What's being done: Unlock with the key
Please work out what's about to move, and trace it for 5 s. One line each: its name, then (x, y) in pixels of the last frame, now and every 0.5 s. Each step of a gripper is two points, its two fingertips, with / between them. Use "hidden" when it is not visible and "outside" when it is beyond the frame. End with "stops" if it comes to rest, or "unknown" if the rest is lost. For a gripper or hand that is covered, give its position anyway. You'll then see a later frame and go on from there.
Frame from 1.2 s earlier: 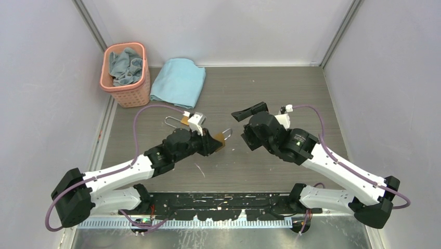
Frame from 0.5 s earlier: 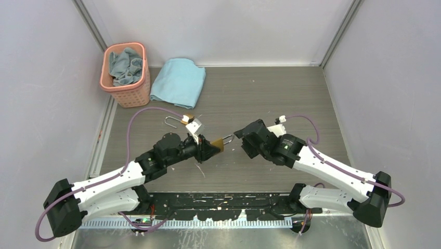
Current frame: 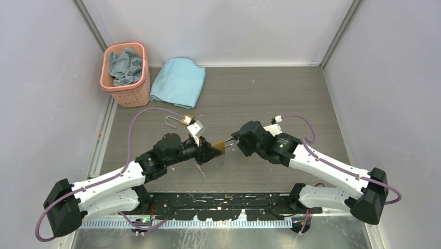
brass padlock with keys: (221, 146) (221, 147) (221, 147) (222, 145) (226, 149) (228, 152) (225, 152) (221, 151) (220, 151) (218, 151) (216, 151)
robot's left gripper: (218, 149)/(220, 151) (219, 150)/(220, 152) (220, 149)/(221, 150) (220, 148)/(222, 148) (225, 152)/(227, 151) (226, 155)/(228, 154) (224, 156)/(226, 155) (219, 155)/(221, 154) (218, 155)/(221, 154) (211, 155)/(217, 152) (204, 155)/(212, 152)
robot's right gripper: (233, 135)/(238, 144) (233, 137)/(235, 140) (233, 133)/(234, 135) (232, 130)/(234, 131) (237, 136)/(238, 137) (237, 139)/(239, 141) (235, 141)/(236, 142) (232, 135)/(240, 142) (235, 128)/(249, 138) (240, 127)/(254, 137) (243, 126)/(258, 137)

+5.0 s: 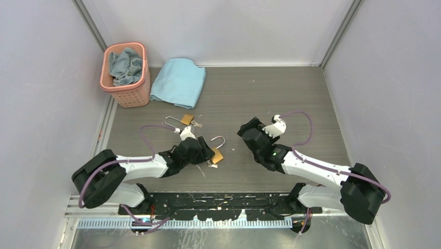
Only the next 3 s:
robot's left gripper: (204, 155)/(213, 152) (184, 154)/(196, 152) (149, 141)/(166, 136) (137, 132)/(154, 127) (137, 128)/(151, 125) (137, 124)/(156, 120) (140, 123)/(159, 120)
robot's right gripper: (243, 126)/(258, 137) (246, 126)/(264, 135) (254, 114)/(274, 121) (279, 112)/(299, 120) (287, 120)/(306, 127) (286, 119)/(304, 125) (284, 119)/(302, 124)

